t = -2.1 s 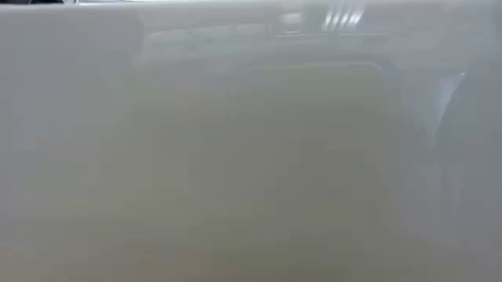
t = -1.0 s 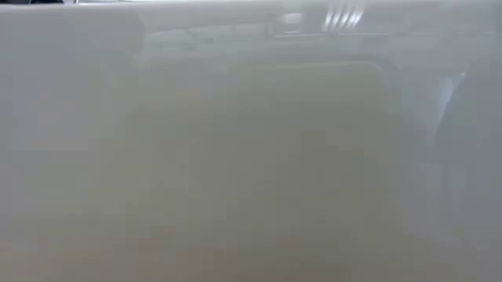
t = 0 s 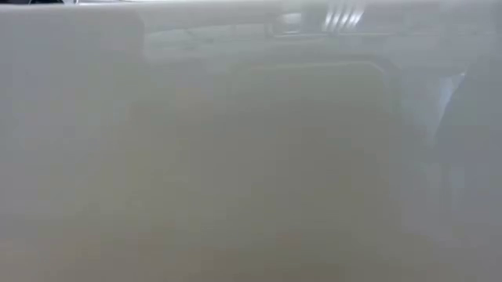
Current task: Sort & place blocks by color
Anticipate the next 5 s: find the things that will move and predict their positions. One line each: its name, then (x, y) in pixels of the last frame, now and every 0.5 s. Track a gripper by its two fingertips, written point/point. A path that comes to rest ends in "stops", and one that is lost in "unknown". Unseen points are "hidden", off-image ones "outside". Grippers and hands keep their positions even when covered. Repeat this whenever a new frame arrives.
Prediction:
robot's left gripper: (107, 48)/(107, 48) (107, 48)/(107, 48) (107, 49)/(107, 48) (107, 48)/(107, 48) (107, 48)/(107, 48) (107, 49)/(107, 48) (107, 49)/(107, 48) (107, 49)/(107, 48) (107, 48)/(107, 48) (107, 48)/(107, 48) (108, 31)/(108, 31)

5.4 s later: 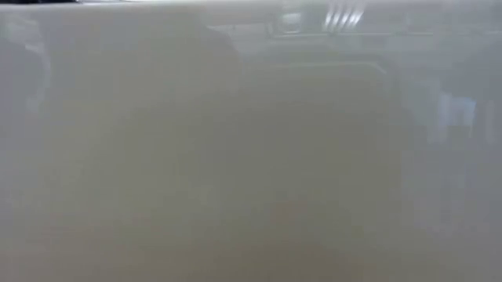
white plastic bin: (251, 143) (251, 143) (251, 143) (251, 143) (251, 142) (251, 142) (251, 140) (251, 139) (251, 138) (251, 137) (243, 102)
robot's left gripper: (116, 24)/(116, 24) (116, 37)/(116, 37) (82, 14)/(82, 14) (60, 24)/(31, 4) (118, 57)/(37, 15) (208, 96)/(179, 70) (208, 116)/(182, 95) (197, 107)/(162, 74) (190, 123)/(160, 103) (174, 111)/(151, 95) (171, 113)/(171, 113)

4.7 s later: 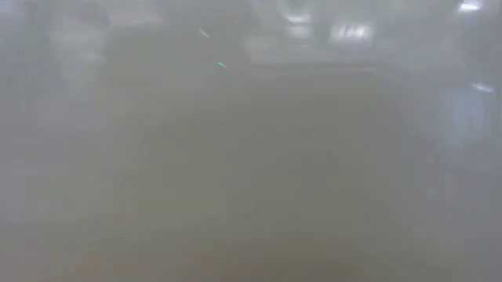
white plastic bin: (251, 136) (220, 98) (167, 119) (140, 158) stops
robot's left gripper: (171, 108)/(159, 100) (164, 132)/(164, 132) (145, 118)/(145, 118) (134, 128)/(134, 128) (112, 120)/(112, 120) (122, 114)/(109, 111) (144, 1)/outside outside (150, 91)/(142, 84) (133, 132)/(130, 130) (108, 164)/(108, 161)

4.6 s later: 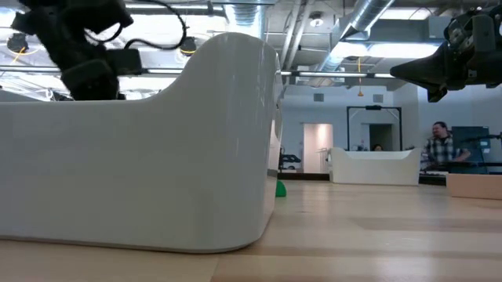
red block: hidden hidden hidden hidden hidden (101, 67) (68, 32) hidden hidden hidden hidden
robot's left gripper: (128, 139)/(125, 138) (111, 162)/(109, 157) (98, 164)/(94, 164) (91, 184)/(88, 188) (98, 179)/(96, 180) (130, 18)/(119, 4) (98, 42)/(72, 24) (113, 46)/(43, 2) outside outside outside

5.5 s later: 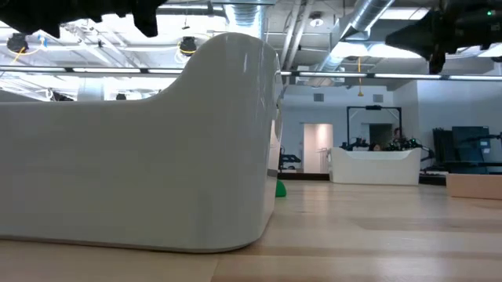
tan block: (477, 186) (477, 186) (477, 186) (477, 186) (471, 186) (427, 166) (357, 133) (366, 152) hidden hidden hidden
robot's left gripper: outside (188, 18)/(182, 6) (189, 30)/(182, 17) (188, 24)/(180, 11) (186, 21)/(176, 4) (186, 14)/outside (184, 13)/outside (185, 18)/(175, 1) (185, 24)/(174, 9) (188, 29)/(180, 15) (191, 43)/(188, 31)
robot's right gripper: (383, 41)/(383, 46) (406, 122)/(409, 127) (459, 154)/(462, 159) (490, 181)/(490, 179) (461, 194)/(462, 193) (357, 134)/(359, 135) (324, 117)/(327, 118) (359, 154)/(364, 155) (349, 152)/(360, 156) (330, 92)/(336, 98) (292, 73)/(298, 79)

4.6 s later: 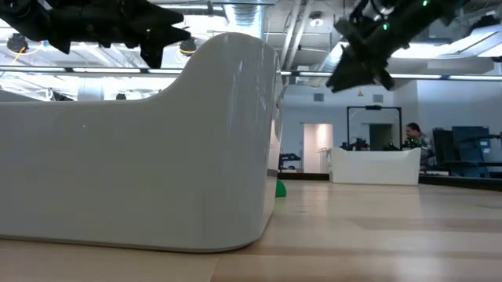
robot's left gripper: (190, 35)/(184, 21) (191, 43)/(188, 32) (191, 48)/(187, 35) (216, 58)/(213, 47) (219, 57)/(218, 46) (210, 53)/(206, 42) (166, 45)/(157, 34) (181, 38)/(175, 31) (203, 18)/(193, 4) (209, 20)/(200, 7) (205, 31)/(195, 17)
robot's right gripper: (323, 84)/(329, 89) (280, 75)/(285, 82) (255, 57)/(257, 66) (264, 46)/(267, 55) (262, 63)/(265, 72) (262, 63)/(265, 72) (263, 65)/(266, 74) (267, 91)/(274, 99) (279, 107)/(290, 114) (276, 117)/(285, 120) (257, 165)/(265, 164)

